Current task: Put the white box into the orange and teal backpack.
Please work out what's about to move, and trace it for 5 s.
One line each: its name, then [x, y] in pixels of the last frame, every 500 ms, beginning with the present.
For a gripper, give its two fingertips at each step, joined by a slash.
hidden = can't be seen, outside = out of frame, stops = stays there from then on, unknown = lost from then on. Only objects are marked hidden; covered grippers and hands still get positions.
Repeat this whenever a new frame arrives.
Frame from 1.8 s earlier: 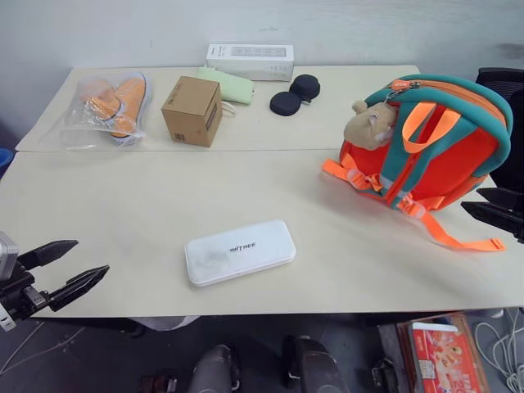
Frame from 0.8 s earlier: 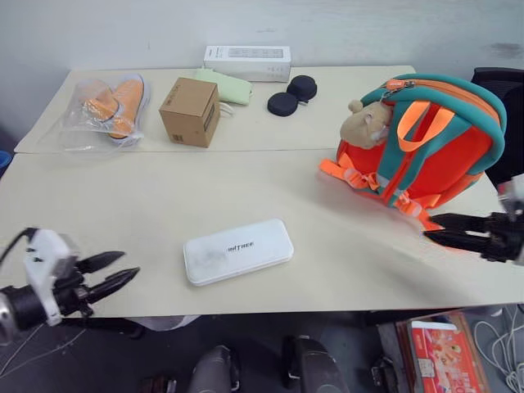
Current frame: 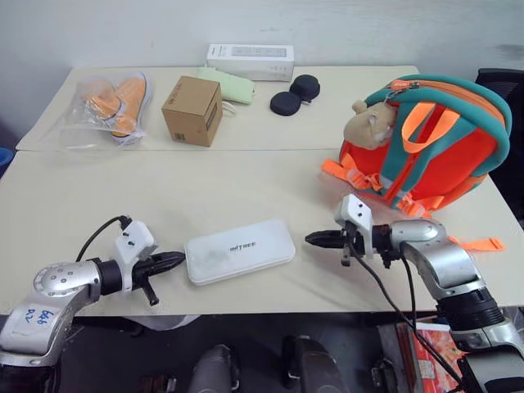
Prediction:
white flat box: [240, 252] [245, 250] [247, 250] [255, 250] [261, 253] [264, 258] [264, 258] [262, 256] [254, 221] [226, 175] [200, 147]
left gripper: [186, 256]/[183, 254] [188, 256]/[183, 251] [189, 249]/[182, 249] [212, 242]/[201, 248] [225, 243]/[213, 250] [221, 247]/[212, 253] [231, 248]/[219, 255] [241, 250]/[231, 255] [225, 222]/[219, 227] [200, 181]/[196, 187] [180, 154]/[178, 159]
right gripper: [305, 239]/[308, 237] [305, 245]/[308, 242] [308, 247]/[312, 245] [308, 247]/[311, 244] [310, 253]/[313, 250] [316, 263]/[318, 260] [316, 267]/[318, 264] [312, 265]/[314, 262] [341, 249]/[348, 238] [374, 197]/[381, 194] [373, 156]/[380, 160]

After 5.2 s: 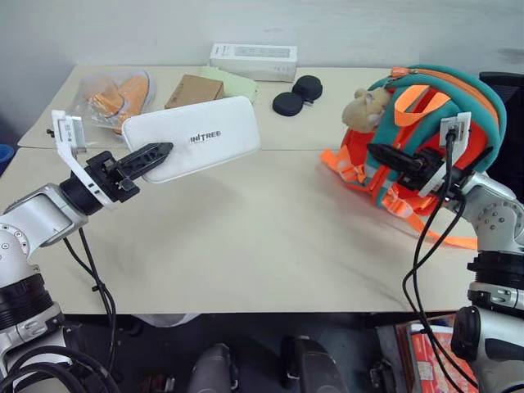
white flat box: [192, 138] [210, 122] [246, 117] [262, 113] [282, 146] [333, 164] hidden hidden hidden hidden hidden
orange and teal backpack: [425, 139] [387, 158] [383, 171] [380, 174] [377, 175] [375, 173] [374, 175] [374, 177] [373, 181] [365, 186] [362, 185]
beige plush zipper charm: [366, 110] [327, 155] [335, 175] [346, 183] [332, 186] [324, 179] [321, 176] [318, 170] [306, 169] [253, 163] [255, 201]
left gripper: [174, 145]/[171, 151] [187, 129]/[183, 137] [217, 127]/[211, 129] [228, 121]/[222, 120] [261, 153]/[255, 143] [315, 170]/[310, 157] [326, 176]/[321, 155] [325, 180]/[318, 149] [305, 181]/[296, 152] [248, 167]/[242, 149] [250, 207]/[246, 191]
right gripper: [367, 147]/[374, 151] [357, 192]/[363, 187] [382, 204]/[386, 198] [383, 205]/[387, 199] [372, 213]/[378, 207] [352, 209]/[359, 204] [344, 210]/[351, 205] [343, 212]/[349, 207] [344, 213]/[350, 210] [352, 225]/[359, 221] [359, 222]/[365, 220]

